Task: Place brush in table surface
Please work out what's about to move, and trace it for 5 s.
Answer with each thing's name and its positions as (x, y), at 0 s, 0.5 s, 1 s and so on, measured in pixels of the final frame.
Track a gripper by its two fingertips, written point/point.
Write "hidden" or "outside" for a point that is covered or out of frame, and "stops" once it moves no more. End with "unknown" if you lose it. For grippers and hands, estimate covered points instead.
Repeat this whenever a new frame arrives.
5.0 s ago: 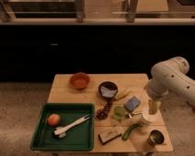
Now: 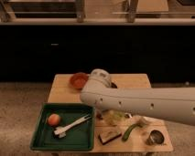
robot's right gripper: (109, 121)/(98, 99) (104, 122)/(93, 100) (99, 122)/(88, 100) (94, 123)/(83, 102) (88, 123)/(77, 103) (82, 124)/(71, 104) (78, 125)/(67, 105) (75, 125)/(64, 106) (73, 124)/(62, 105) (71, 122)/(60, 104) (71, 125)/(61, 107)

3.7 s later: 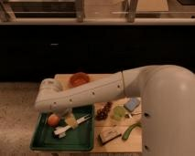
robot's right gripper: (74, 124)/(63, 105) (72, 122)/(61, 104) (71, 121)/(60, 104) (71, 126)/(61, 107) (73, 131)/(64, 110) (73, 132)/(66, 111) (74, 133)/(68, 112) (75, 134)/(69, 113) (73, 131)/(70, 118) (72, 125)/(71, 124) (72, 125)/(72, 124)

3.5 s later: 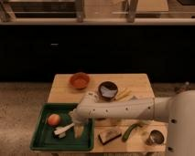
white dish brush: (71, 126) (72, 127) (72, 128) (72, 127) (71, 126) (70, 125) (71, 122) (73, 117) (75, 112) (77, 107) (79, 102)
peach: (54, 120) (54, 120) (55, 120) (56, 120) (56, 120) (56, 120) (56, 120) (58, 120) (59, 120) (61, 120) (62, 121)
robot's right gripper: (75, 134)/(69, 113) (73, 131)/(70, 118) (72, 125)/(71, 124) (72, 125)/(72, 124) (71, 125)/(71, 124) (70, 124)/(69, 123) (69, 120)/(69, 118) (70, 114)/(70, 113) (72, 108)/(72, 106) (76, 103)/(76, 102) (80, 97)/(80, 96)

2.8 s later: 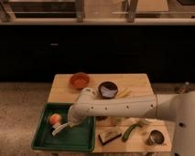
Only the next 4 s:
white dish brush: (70, 124) (72, 119) (74, 114) (76, 109) (78, 104) (80, 99) (82, 94) (85, 89) (87, 84)
peach: (55, 120) (57, 120) (58, 120) (60, 120) (61, 121) (63, 121) (64, 121) (66, 121) (67, 122)
robot's right gripper: (69, 121)/(69, 120) (69, 116)/(69, 115) (72, 111)/(71, 110) (75, 105)/(75, 104) (79, 98)/(78, 97) (82, 93)/(82, 91) (85, 87)/(85, 86) (87, 84)/(86, 83) (88, 84)/(88, 83)

